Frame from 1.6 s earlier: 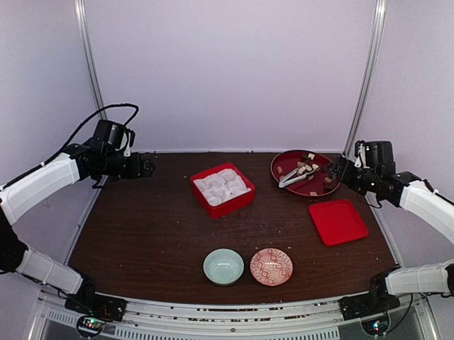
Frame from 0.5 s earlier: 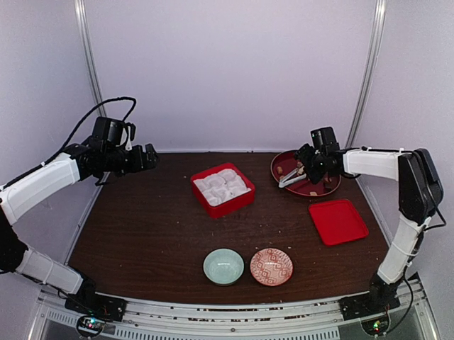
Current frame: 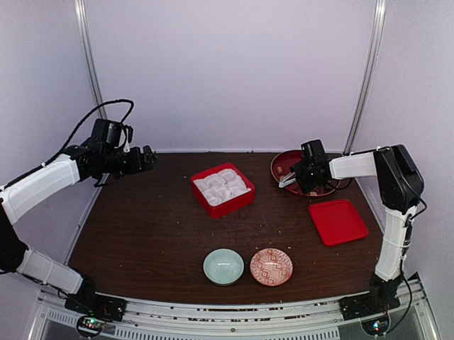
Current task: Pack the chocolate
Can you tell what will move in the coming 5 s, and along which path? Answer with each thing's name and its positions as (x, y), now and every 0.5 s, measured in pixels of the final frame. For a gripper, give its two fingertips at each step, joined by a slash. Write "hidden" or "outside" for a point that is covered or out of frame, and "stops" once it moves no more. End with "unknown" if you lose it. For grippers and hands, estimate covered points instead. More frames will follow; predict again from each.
white-handled metal tongs: (297, 176) (297, 176) (298, 176) (299, 176) (303, 159) (304, 133) (258, 138) (216, 153) (210, 154) (208, 156) (208, 161)
robot's left gripper: (132, 168)/(156, 160) (129, 170)/(153, 162) (127, 172)/(151, 163) (127, 172)/(150, 163) (128, 171)/(151, 162) (133, 156)/(154, 149) (162, 152)/(177, 145) (187, 157)/(200, 149) (191, 152)/(199, 144) (194, 148)/(197, 144) (193, 152)/(196, 148)
robot's right gripper: (293, 171)/(301, 185) (294, 173)/(298, 183) (295, 178)/(298, 185) (298, 181)/(299, 184) (304, 174)/(304, 175) (303, 142)/(304, 143) (266, 152)/(267, 152) (227, 163)/(229, 162) (222, 165)/(225, 164) (219, 166)/(222, 165) (213, 163)/(236, 156)

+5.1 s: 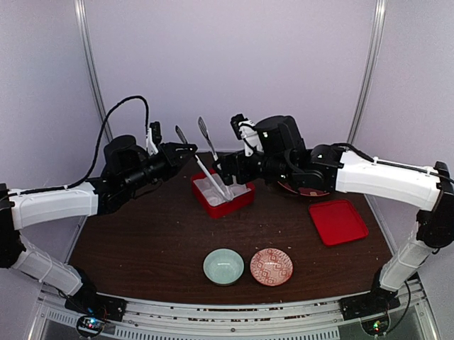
white-handled metal tongs: (208, 161) (204, 156) (200, 151) (196, 147) (197, 147) (210, 148) (266, 149) (310, 170) (306, 179) (299, 184) (298, 185)
robot's left gripper: (192, 151)/(195, 147) (187, 147)/(189, 143) (184, 144)/(185, 140) (179, 144)/(181, 139) (177, 145)/(179, 140) (172, 159)/(181, 141) (155, 166)/(170, 151) (153, 175)/(171, 164) (151, 183)/(169, 173) stops
robot's right gripper: (213, 166)/(241, 157) (195, 170)/(225, 160) (195, 171)/(221, 162) (198, 168)/(217, 162) (198, 169)/(212, 162) (213, 168)/(224, 165) (270, 161)/(278, 160) (313, 181)/(320, 180) (305, 194)/(312, 193) (300, 196)/(307, 195) (299, 196)/(307, 195)

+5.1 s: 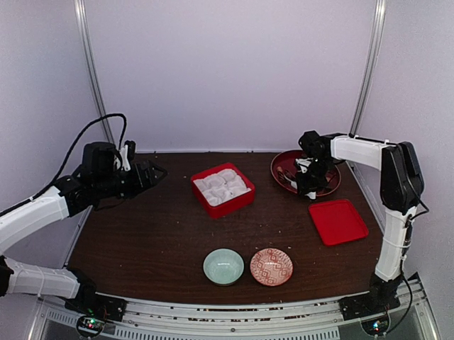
white-handled metal tongs: (298, 185) (302, 184) (288, 170) (259, 174) (230, 181) (224, 184) (222, 182) (229, 178) (286, 155) (294, 169) (295, 178)
round brown chocolate: (282, 178) (288, 176) (267, 159) (237, 164) (208, 173) (203, 178) (201, 186) stops
robot's right gripper: (300, 195)/(307, 194) (303, 195)/(310, 194) (296, 180)/(302, 179) (255, 187)/(261, 184) (235, 193)/(241, 190) (229, 198)/(235, 196) (227, 196)/(234, 193) (227, 193)/(235, 191) (285, 166)/(293, 165) (299, 186)/(308, 185) (296, 187)/(304, 186)

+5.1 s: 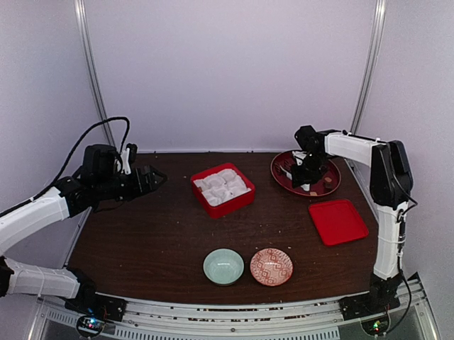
white-handled metal tongs: (293, 176) (292, 177) (298, 172) (275, 169) (244, 179) (236, 192) (233, 195) (230, 194) (244, 175) (285, 172) (321, 177)
oblong brown chocolate: (278, 169) (280, 169) (285, 164) (256, 159) (220, 171) (212, 185) (211, 189) (211, 195) stops
robot's right gripper: (294, 186)/(303, 185) (294, 187)/(300, 186) (299, 183)/(306, 182) (287, 174)/(293, 173) (248, 193)/(254, 191) (242, 205)/(247, 204) (238, 208)/(244, 206) (235, 207)/(242, 205) (241, 196)/(248, 194) (294, 174)/(302, 174) (322, 192)/(331, 192)

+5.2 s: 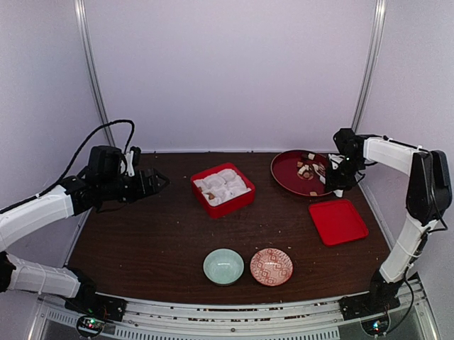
white-handled metal tongs: (326, 180) (321, 184) (318, 183) (317, 181) (321, 172) (286, 173) (256, 187) (242, 196) (242, 200) (241, 202) (247, 191)
small brown chocolate: (306, 175) (306, 175) (306, 174) (305, 171) (306, 162) (266, 164) (234, 179) (218, 189) (217, 194) hidden hidden
robot's right gripper: (326, 191)/(334, 191) (322, 194)/(330, 194) (318, 194)/(326, 194) (317, 192)/(323, 192) (321, 184)/(327, 185) (290, 185)/(296, 185) (255, 201)/(261, 200) (246, 209)/(252, 208) (247, 213)/(252, 212) (246, 216)/(253, 215) (249, 211)/(256, 209)

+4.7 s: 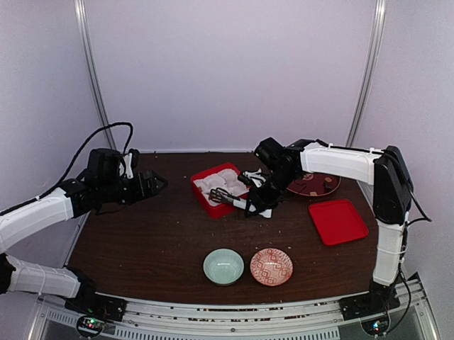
white-handled metal tongs: (240, 203) (262, 181) (313, 161) (329, 169) (326, 172) (325, 173) (325, 173) (318, 170) (285, 164) (251, 169) (239, 175)
white oval chocolate: hidden (316, 167) hidden (316, 167) (316, 167) (316, 167) (315, 167) (305, 161) (268, 152) (233, 158) (221, 165)
robot's right gripper: (246, 216)/(252, 215) (265, 187)/(272, 187) (317, 171)/(324, 173) (328, 183)/(336, 184) (327, 182)/(335, 183) (325, 183)/(333, 183) (324, 184)/(330, 184) (325, 178)/(332, 179) (284, 172)/(290, 172) (251, 184)/(258, 184) (239, 191)/(246, 190)

